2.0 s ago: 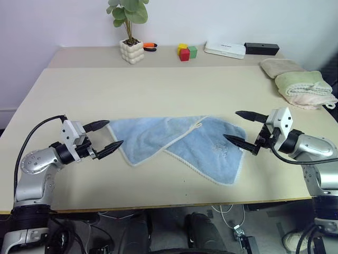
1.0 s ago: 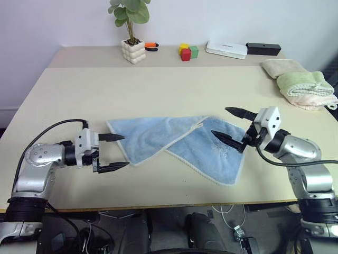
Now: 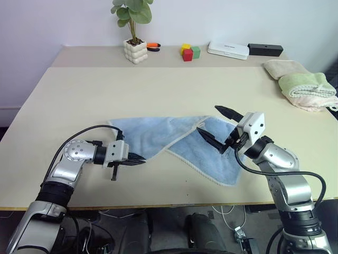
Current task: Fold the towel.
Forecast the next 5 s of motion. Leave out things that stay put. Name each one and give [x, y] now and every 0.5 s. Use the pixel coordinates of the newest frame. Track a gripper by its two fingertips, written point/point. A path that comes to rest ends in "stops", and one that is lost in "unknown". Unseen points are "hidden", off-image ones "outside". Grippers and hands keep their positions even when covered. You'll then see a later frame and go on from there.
light blue towel: [184, 144] [186, 143] [187, 143] [181, 122] [171, 87] [166, 63] [163, 113] [165, 135] [168, 141] [165, 134] [167, 133]
left gripper: [146, 159]/[146, 162] [131, 135]/[132, 138] [125, 135]/[126, 138] [115, 109]/[116, 111] [99, 63]/[101, 65] [89, 35]/[91, 38] [91, 101]/[92, 104] [91, 137]/[92, 140] [96, 142]/[97, 146] [99, 111]/[101, 113] [103, 118]/[104, 121]
right gripper: [214, 106]/[196, 128] [232, 118]/[228, 122] [231, 127]/[230, 128] [234, 106]/[232, 107] [239, 67]/[237, 68] [243, 48]/[241, 50] [232, 115]/[230, 118] [240, 147]/[238, 151] [244, 146]/[242, 151] [234, 123]/[231, 126] [230, 116]/[226, 120]

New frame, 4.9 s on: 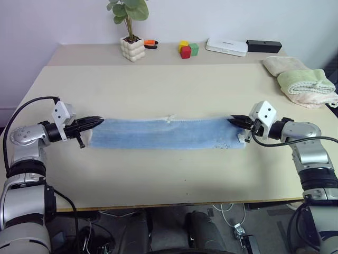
left gripper: [102, 117]/[104, 120] [105, 120]/[106, 123] [95, 112]/[107, 125] [118, 86]/[120, 88] [127, 109]/[129, 110] [115, 116]/[117, 118] [112, 110]/[122, 121] [121, 119]/[125, 138] stops
right gripper: [230, 115]/[227, 120] [227, 117]/[223, 120] [234, 106]/[223, 123] [213, 91]/[211, 93] [217, 114]/[215, 115] [226, 119]/[224, 120] [239, 119]/[238, 115] [238, 142]/[236, 135] [236, 147]/[233, 139] [230, 136]/[227, 130] [242, 137]/[241, 134]

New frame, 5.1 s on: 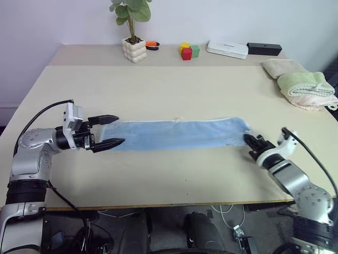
light blue towel: [175, 134] [195, 138] [182, 137] [175, 137] stops
left gripper: [119, 118]/[125, 140] [120, 114]/[126, 136] [120, 116]/[126, 138] [120, 120]/[127, 142] [118, 120]/[126, 143] [119, 120]/[126, 142] [122, 119]/[129, 141] [122, 119]/[129, 140] [121, 122]/[128, 140] [118, 133]/[123, 139] [118, 151]/[121, 148]
right gripper: [245, 138]/[243, 134] [264, 135]/[262, 132] [212, 131]/[211, 130] [188, 139]/[186, 139] [179, 141]/[177, 142] [177, 128]/[164, 142] [198, 106]/[195, 108] [191, 122]/[189, 124] [192, 121]/[180, 133] [202, 116]/[191, 134] [209, 111]/[200, 135]

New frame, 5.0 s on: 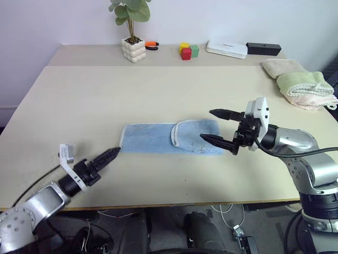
light blue towel: [173, 138] [175, 138] [181, 137] [188, 135] [198, 135] [202, 137] stops
left gripper: [118, 151]/[121, 148] [127, 148]/[130, 144] [137, 135]/[139, 132] [151, 116]/[152, 113] [198, 128]/[199, 129] [221, 139]/[221, 140] [220, 134]/[226, 143] [209, 113]/[218, 126] [195, 109]/[196, 111] [196, 123]/[197, 124] [190, 120]/[193, 123]
right gripper: [209, 111]/[200, 135] [207, 110]/[197, 133] [216, 111]/[204, 132] [238, 113]/[224, 133] [256, 120]/[241, 139] [259, 121]/[242, 142] [257, 117]/[239, 136] [241, 102]/[225, 115] [214, 104]/[212, 105] [212, 122]/[210, 123] [223, 121]/[221, 121]

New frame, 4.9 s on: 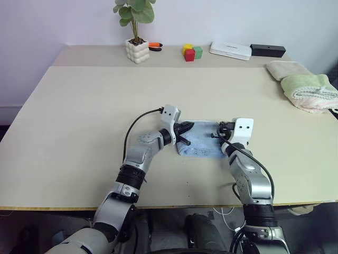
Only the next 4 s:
light blue towel: [202, 138] [199, 138] [199, 138] [198, 138] [196, 136] [245, 123] [267, 127] [277, 132] [278, 132]
left gripper: [193, 122]/[194, 124] [176, 109]/[185, 121] [152, 117]/[156, 136] [145, 120]/[147, 142] [144, 120]/[146, 142] [153, 112]/[157, 134] [161, 110]/[164, 131] [162, 112]/[166, 133] [163, 110]/[167, 132]
right gripper: [222, 122]/[220, 123] [225, 114]/[223, 110] [223, 133]/[219, 127] [213, 144]/[209, 138] [210, 142]/[207, 138] [258, 130]/[256, 126] [278, 134]/[279, 129] [283, 138]/[285, 128] [305, 138]/[315, 126]

